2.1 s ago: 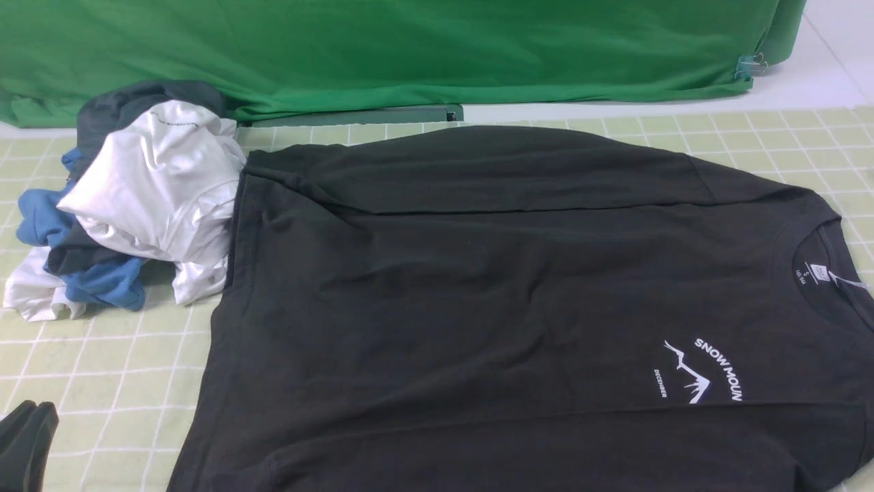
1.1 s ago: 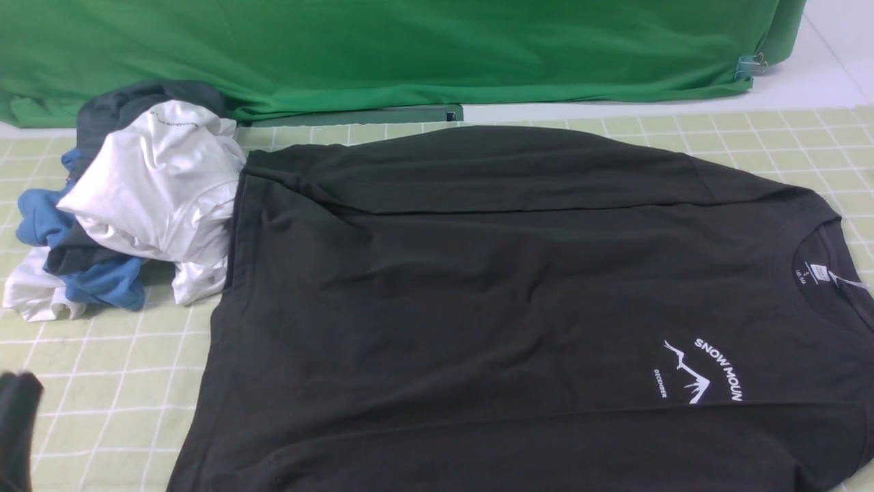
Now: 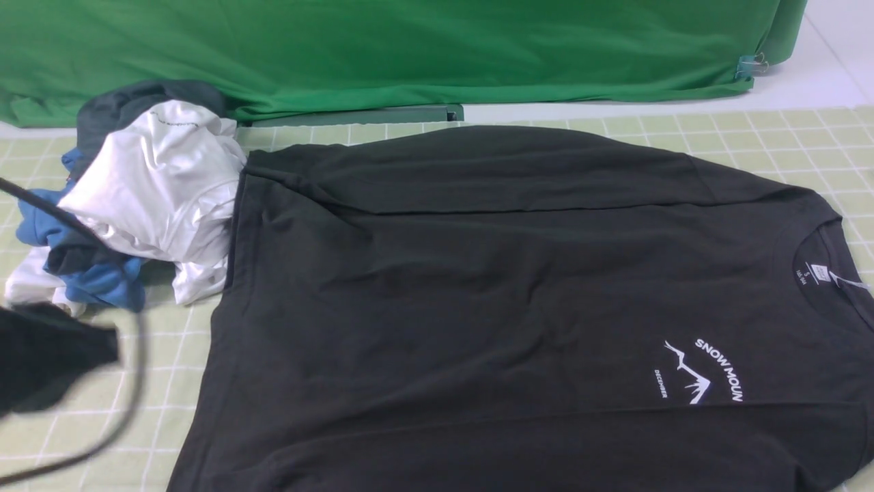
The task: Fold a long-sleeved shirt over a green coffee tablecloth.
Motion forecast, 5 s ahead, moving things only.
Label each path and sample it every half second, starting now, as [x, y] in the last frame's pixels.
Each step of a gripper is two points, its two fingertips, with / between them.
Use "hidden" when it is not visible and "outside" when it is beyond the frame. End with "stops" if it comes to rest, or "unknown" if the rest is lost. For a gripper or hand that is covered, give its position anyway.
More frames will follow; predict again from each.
robot's left gripper: [89, 331]/[94, 330] [213, 460]/[214, 460] [210, 452]/[251, 463] [220, 475]/[260, 484] [235, 461]/[237, 462] [238, 197]/[240, 198] [268, 200]/[270, 200] [260, 236]/[268, 239] [229, 201]/[276, 211] [276, 154]/[307, 138] [290, 194]/[316, 176]

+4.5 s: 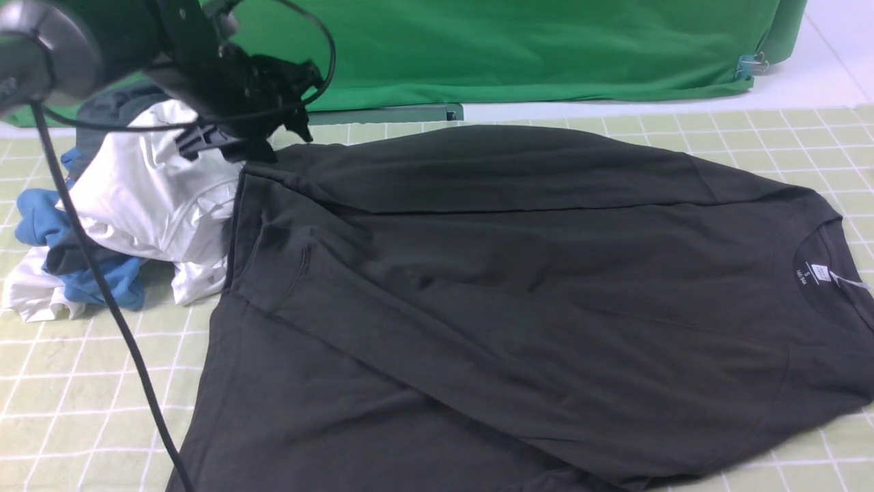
robot's left gripper: [276, 154]/[307, 138] [290, 194]/[316, 176] [272, 182]/[289, 169] [287, 159]/[288, 158] [279, 126]/[280, 125] [272, 265]/[274, 264] [262, 329]/[269, 326] [226, 381]/[289, 363] outside outside outside

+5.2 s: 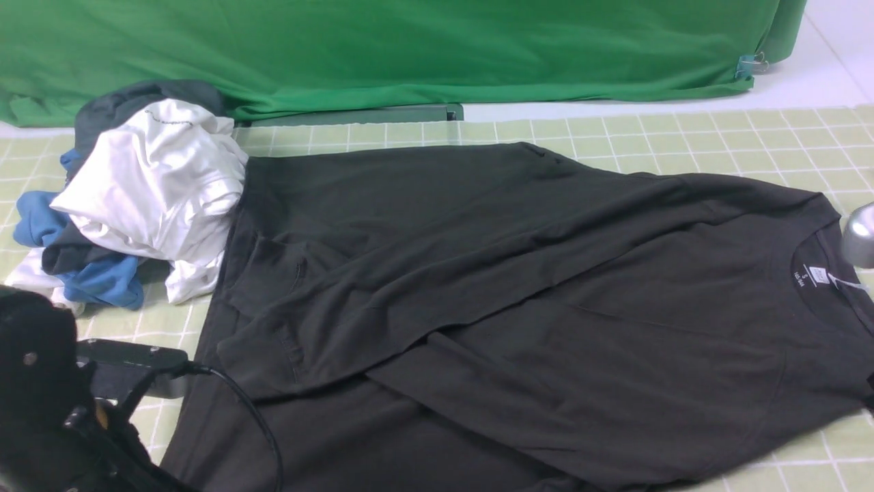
black long-sleeved shirt: [505, 325] [505, 330] [505, 332] [505, 332] [508, 336] [506, 328] [506, 305] [510, 278] [509, 256] stops
robot's left gripper: outside outside outside outside outside outside [184, 258]/[184, 258] [219, 150]/[220, 150] [241, 149]/[241, 149] [242, 142]/[256, 137] [252, 180]/[268, 176]
robot's right gripper: outside [775, 485]/[801, 460] outside/[751, 458] [702, 491]/[735, 446] [721, 483]/[722, 481] [787, 472]/[788, 470] [800, 323]/[801, 322] [720, 250]/[721, 249] [671, 185]/[672, 185] [640, 161]/[653, 151] [543, 134]/[561, 119]

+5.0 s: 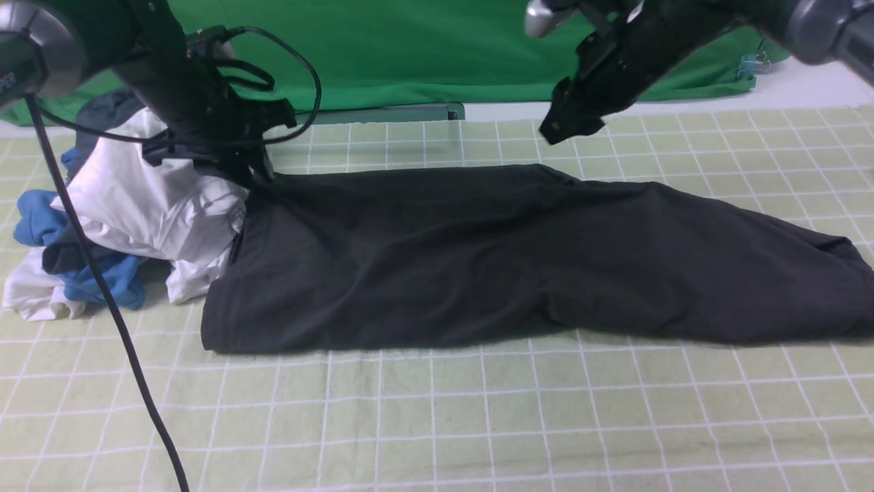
black long-sleeved shirt: [508, 258] [508, 258] [517, 249] [522, 243] [522, 243] [516, 239] [509, 236] [510, 244] stops
robot's left gripper: [252, 180]/[268, 176] [270, 196]/[270, 196] [276, 191]/[276, 191] [265, 174]/[266, 174] [242, 171]/[280, 175] [275, 179]/[277, 180] [247, 116]/[249, 116] [215, 114]/[248, 121] [268, 124]/[272, 124] [299, 269]/[299, 269] [279, 272]/[280, 272]
robot's right gripper: [543, 134]/[561, 119] [515, 203]/[533, 176] [520, 178]/[520, 177] [518, 149]/[519, 147] [518, 151]/[521, 147] [518, 152]/[521, 148] [518, 137]/[522, 132] [530, 113]/[550, 93] [740, 92]/[741, 91] [751, 215]/[782, 205] [745, 235]/[776, 223]

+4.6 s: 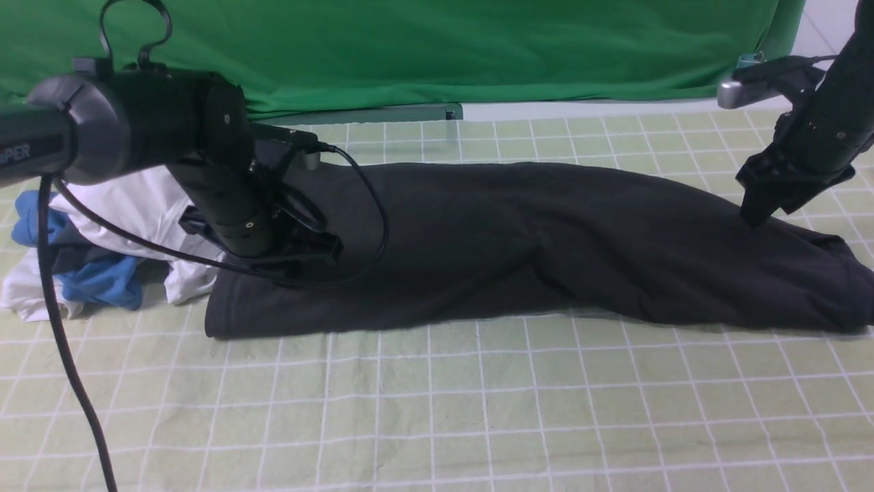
black long-sleeved shirt: [511, 246] [513, 246] [515, 245] [516, 245] [516, 245] [516, 245] [516, 245] [528, 246] [535, 246] [563, 247] [590, 247]
robot's left gripper: [289, 276]/[290, 277] [279, 272]/[280, 272] [279, 272]/[280, 272] [279, 272]/[280, 273] [269, 246]/[270, 246] [244, 286]/[246, 286] [212, 336]/[213, 336] [206, 326]/[207, 326] [209, 326]/[210, 326] [222, 323]/[223, 323] [215, 320]/[216, 320]
robot's right gripper: [746, 217]/[777, 206] [745, 236]/[774, 225] [789, 222]/[789, 222] [784, 190]/[787, 188] outside outside [850, 280]/[861, 281] outside [858, 234]/outside [844, 269]/outside outside

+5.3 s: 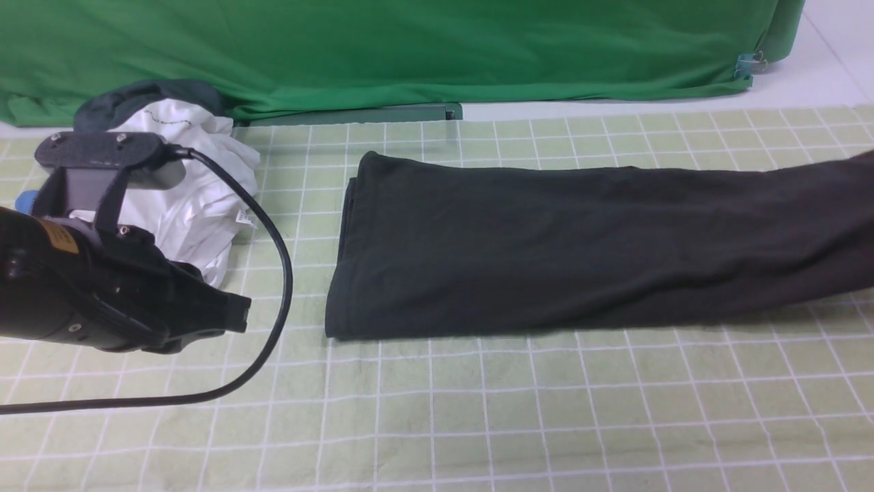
black long-sleeved shirt: [601, 246] [553, 245] [504, 243] [494, 247] stops
robot's left gripper: [213, 317]/[215, 317] [216, 304]/[218, 304] [221, 300]/[222, 301] [221, 300]/[222, 301] [230, 297]/[231, 297] [348, 230]/[349, 230] [400, 261]/[401, 261] [362, 293]/[363, 293] [335, 197]/[336, 198] [261, 299]/[262, 299] [150, 323]/[151, 323]
robot's right gripper: outside [773, 93]/[776, 93] [453, 150]/[455, 151] [353, 216]/[369, 220] [451, 158]/[453, 158] [522, 202]/[522, 202] [545, 274]/[545, 274] [564, 311]/[564, 311] [640, 193]/[641, 193] [795, 127]/[796, 127] outside

